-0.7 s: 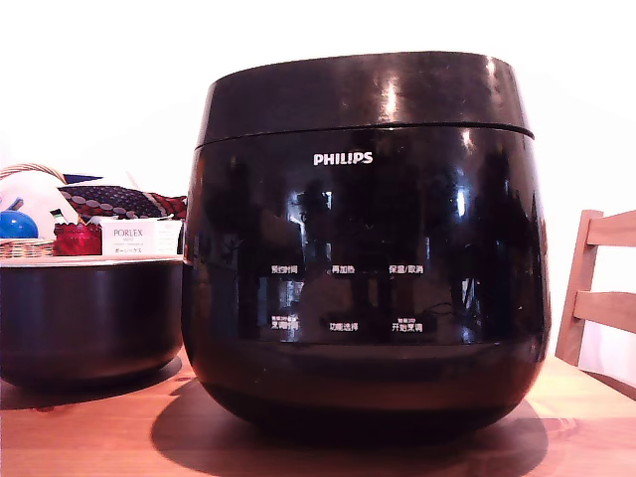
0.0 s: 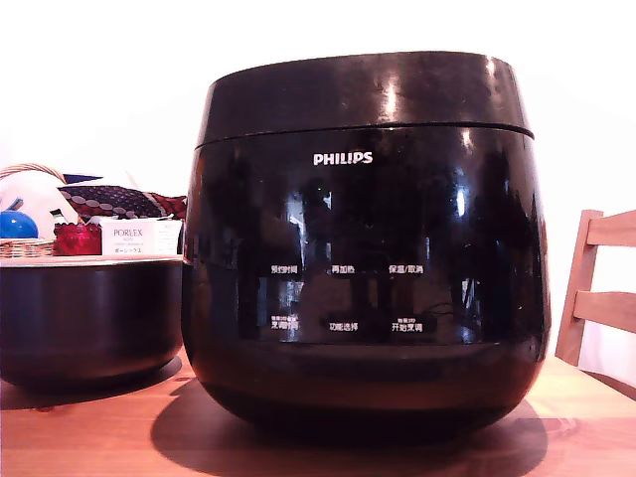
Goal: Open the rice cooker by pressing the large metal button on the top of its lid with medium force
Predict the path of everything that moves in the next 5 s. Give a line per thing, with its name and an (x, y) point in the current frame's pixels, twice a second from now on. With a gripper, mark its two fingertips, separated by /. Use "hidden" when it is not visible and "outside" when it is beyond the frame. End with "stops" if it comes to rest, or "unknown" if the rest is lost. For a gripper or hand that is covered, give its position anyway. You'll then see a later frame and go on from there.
black robot gripper: outside outside outside outside outside outside (354, 56)/(349, 49) (361, 79)/(355, 73) (363, 82)/(357, 77) (358, 82)/(352, 76) (350, 66)/(344, 60)

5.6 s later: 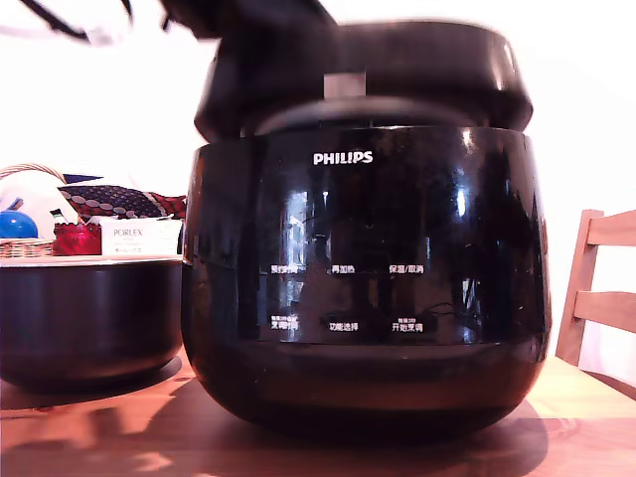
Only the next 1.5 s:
black rice cooker lid: (365, 77) (367, 69) (369, 62) (372, 55)
black robot gripper: (339, 36)/(333, 30) (259, 31)/(254, 25) (180, 26)/(175, 20) (100, 21)/(96, 15)

